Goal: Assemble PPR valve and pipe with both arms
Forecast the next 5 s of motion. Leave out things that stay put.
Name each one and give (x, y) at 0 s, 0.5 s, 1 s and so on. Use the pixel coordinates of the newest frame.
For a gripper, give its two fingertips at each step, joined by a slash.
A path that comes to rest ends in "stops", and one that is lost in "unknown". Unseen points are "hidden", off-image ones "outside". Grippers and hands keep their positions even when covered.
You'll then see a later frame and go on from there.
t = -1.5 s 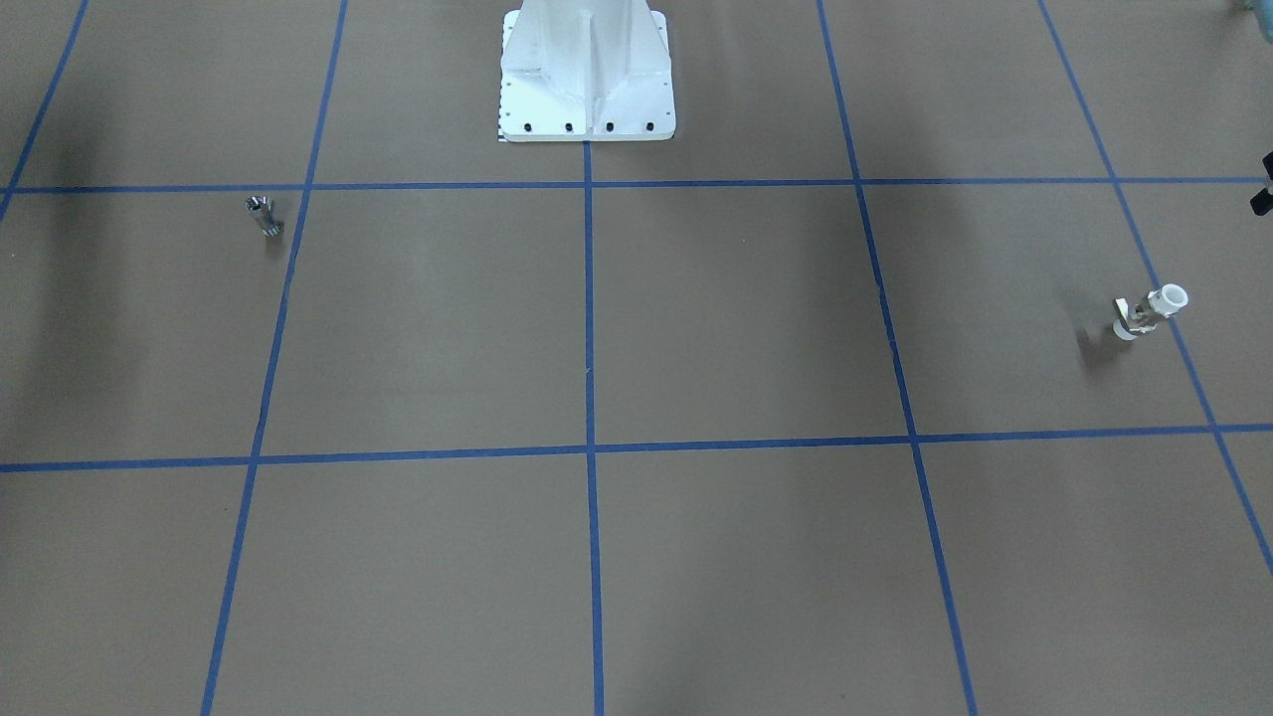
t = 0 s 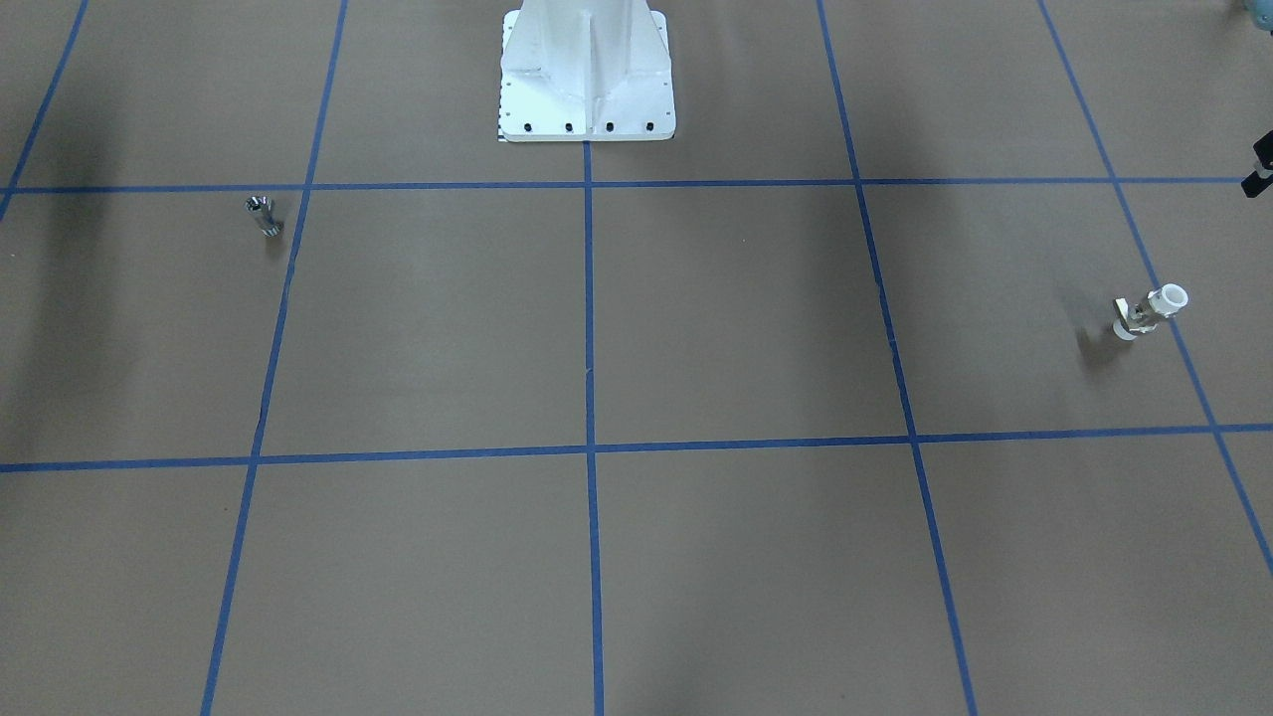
white PPR valve: (1148, 312) (1148, 312) (1148, 312) (1148, 312) (1148, 312) (1148, 312) (1146, 314) (1067, 300) (959, 281) (850, 263) (639, 272)
robot's left gripper: outside/(1249, 192) outside/(1221, 247) (1247, 293)/(1176, 285) (1224, 309)/(1157, 302) (1217, 306)/(1151, 297) (1204, 301)/(1145, 292) (1183, 301)/(1145, 296) (1175, 304)/(1149, 300) (1105, 275)/(1077, 273) (810, 244)/(783, 245) (652, 253)/(624, 256)

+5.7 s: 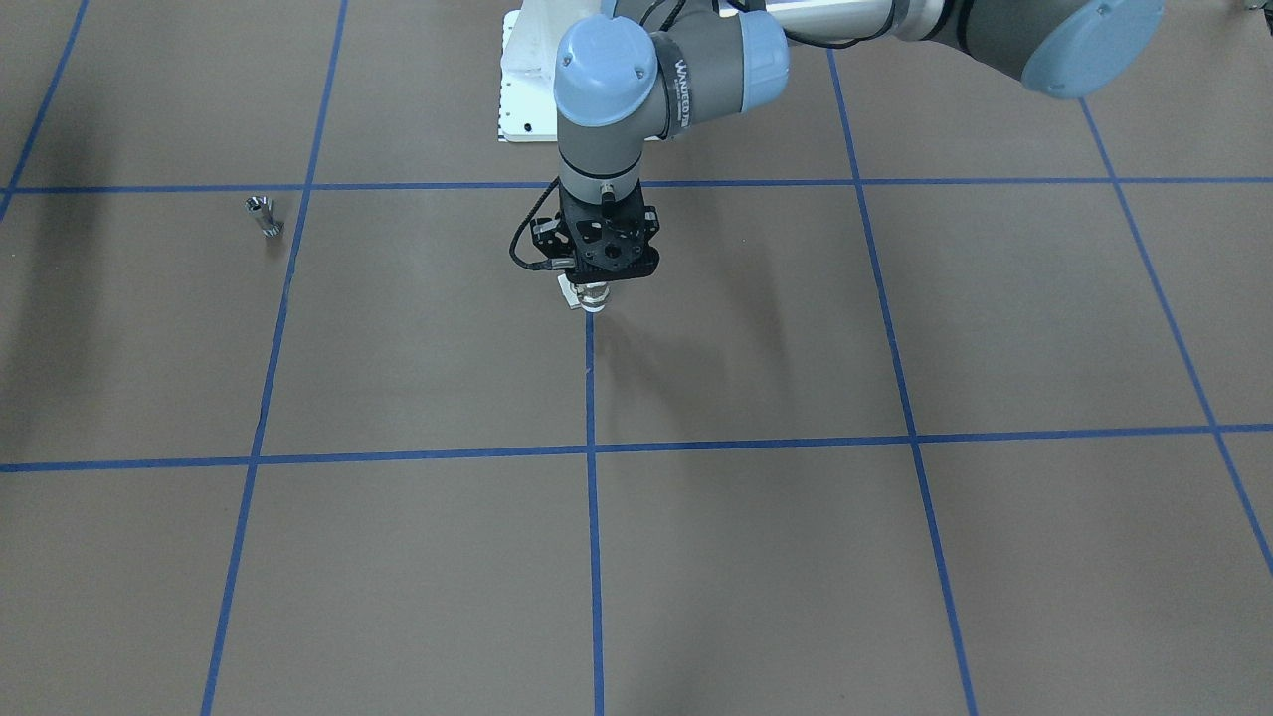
robot's left gripper: (608, 269)/(581, 272) (603, 273)/(576, 277) (601, 271)/(575, 274) (597, 270)/(570, 273) (598, 270)/(570, 273) (618, 255)/(552, 261) (673, 221)/(603, 220) (689, 223)/(619, 222) (695, 226)/(624, 225) stops
robot's right gripper: outside outside outside outside outside outside (113, 273)/(42, 283) (245, 221)/(181, 224) (280, 220)/(220, 217) (281, 217)/(226, 212) (282, 214)/(233, 210)

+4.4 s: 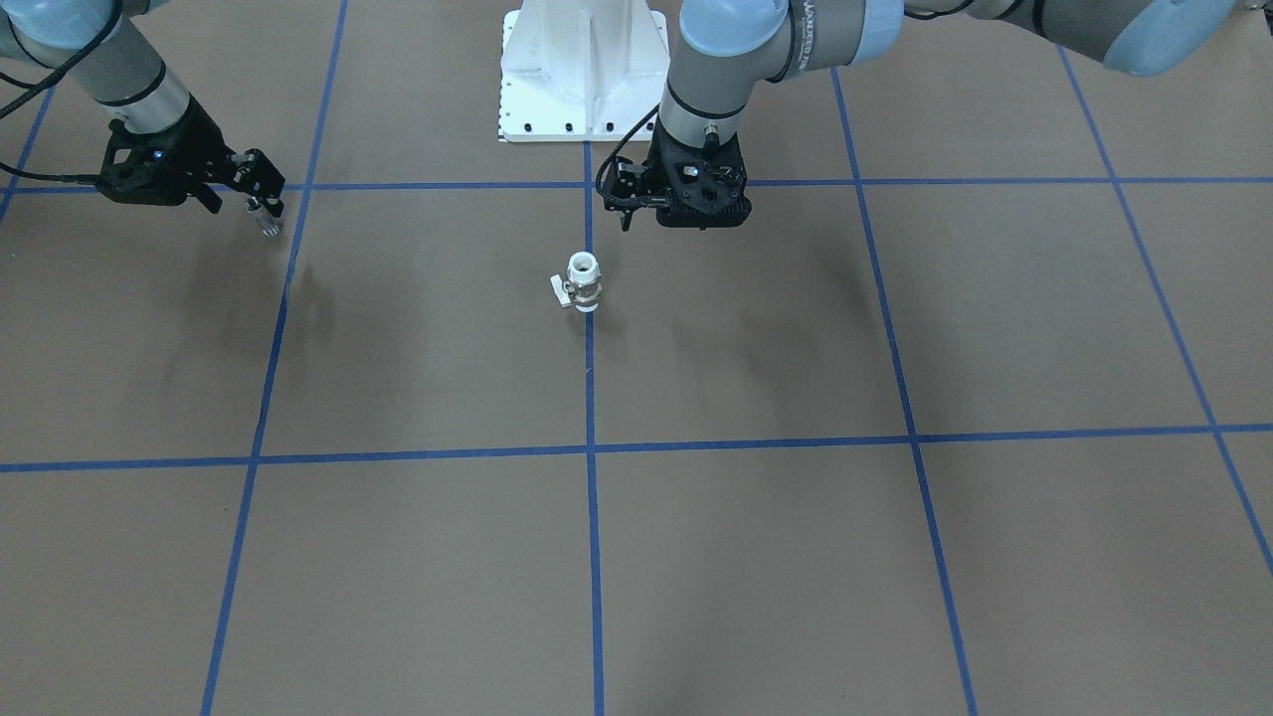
small metal pipe fitting: (262, 215) (262, 215) (262, 215) (262, 215) (295, 223) (371, 235) (463, 244) (555, 252) (569, 253) (575, 253) (579, 253)
robot's left gripper: (698, 227)/(628, 227) (701, 229)/(632, 230) (702, 230)/(633, 231) (704, 230)/(635, 232) (710, 229)/(641, 230) (760, 229)/(691, 226) (862, 253)/(795, 244) (922, 261)/(856, 249) stops
robot's right gripper: (281, 218)/(224, 214) (283, 214)/(232, 209) (278, 215)/(240, 211) (270, 215)/(253, 214) (279, 215)/(261, 213) (374, 233)/(354, 230) (485, 245)/(466, 236) (559, 257)/(544, 245) (587, 257)/(573, 244) stops

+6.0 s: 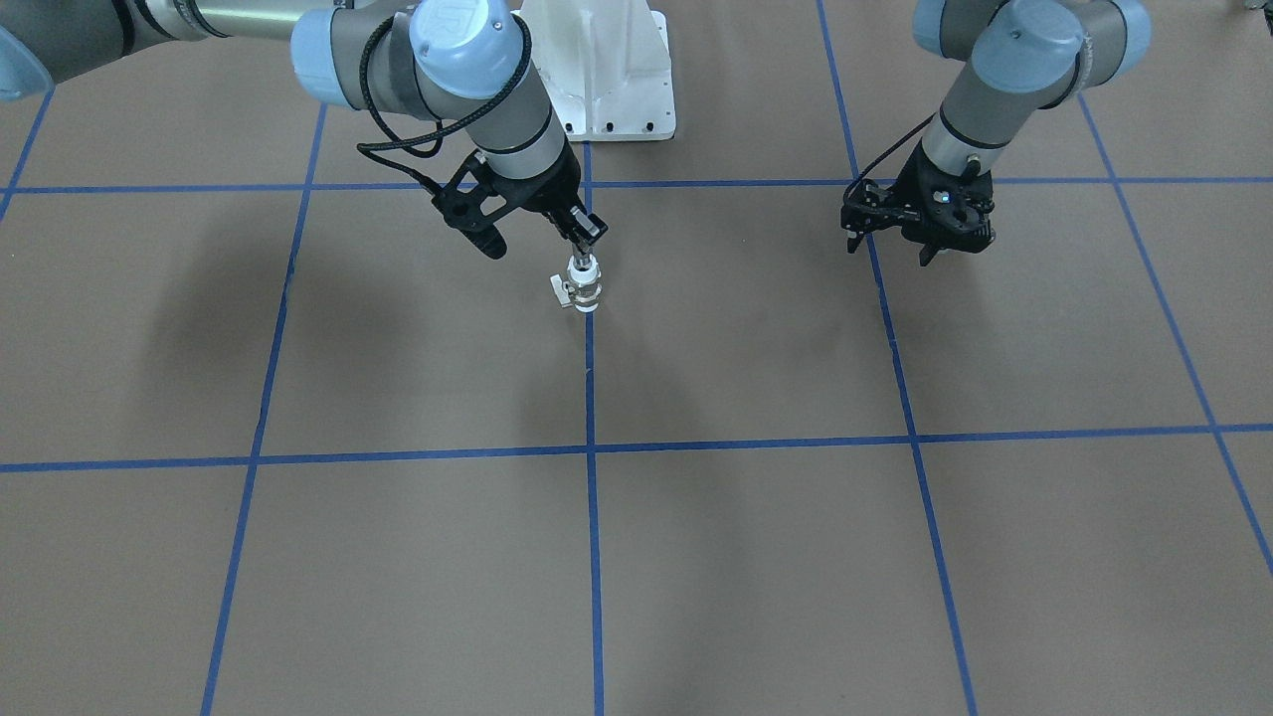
robot's right gripper: (589, 255)/(575, 242) (589, 257)/(575, 244) (590, 257)/(576, 244) (591, 257)/(577, 244) (592, 257)/(577, 244) (587, 259)/(573, 247) (586, 262)/(572, 250) (588, 265)/(574, 252) (590, 271)/(576, 259) (596, 276)/(570, 253) (606, 276)/(557, 234)

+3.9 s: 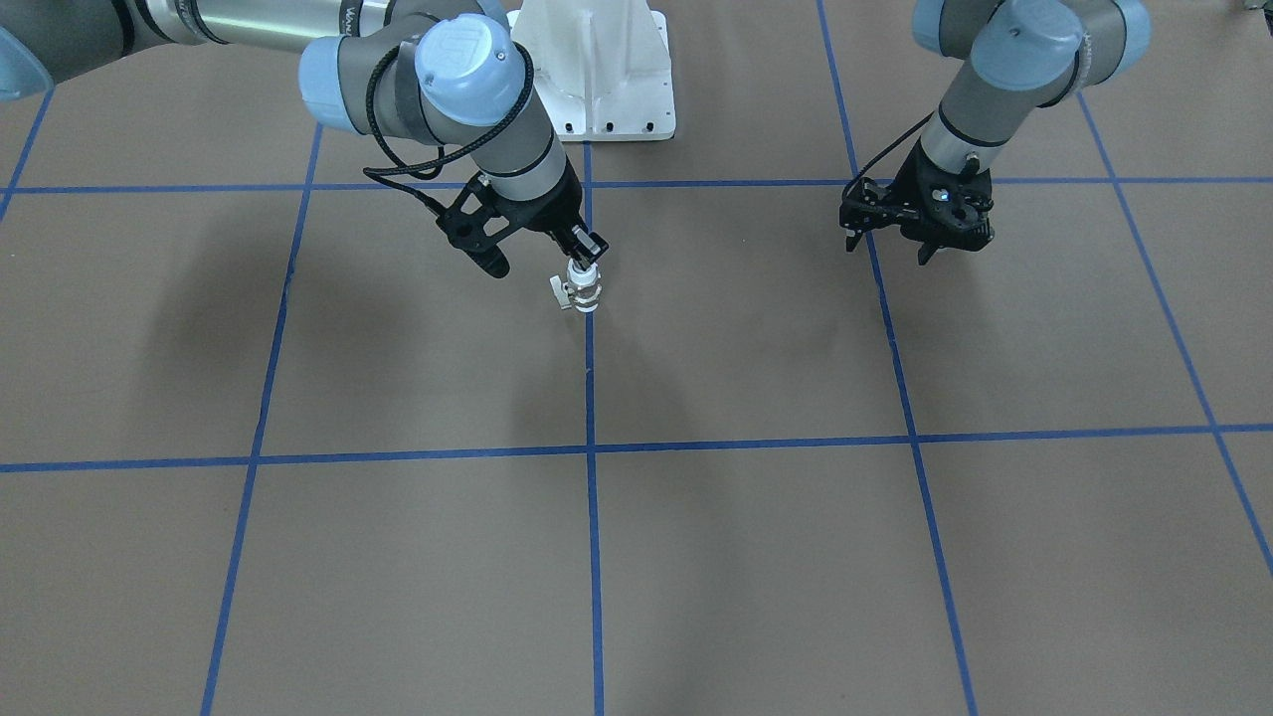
robot's left gripper: (918, 261)/(851, 249) (918, 261)/(851, 249) (918, 261)/(852, 248) (927, 252)/(860, 239) (1010, 252)/(941, 235) (1151, 251)/(1075, 231) outside/(1200, 204) outside/(1259, 205) outside/(1268, 208) stops
robot's right gripper: (590, 271)/(576, 258) (594, 275)/(572, 255) (606, 277)/(557, 235) (559, 257)/(509, 218) (426, 277)/(370, 246) (222, 307)/(150, 289) outside outside outside outside outside

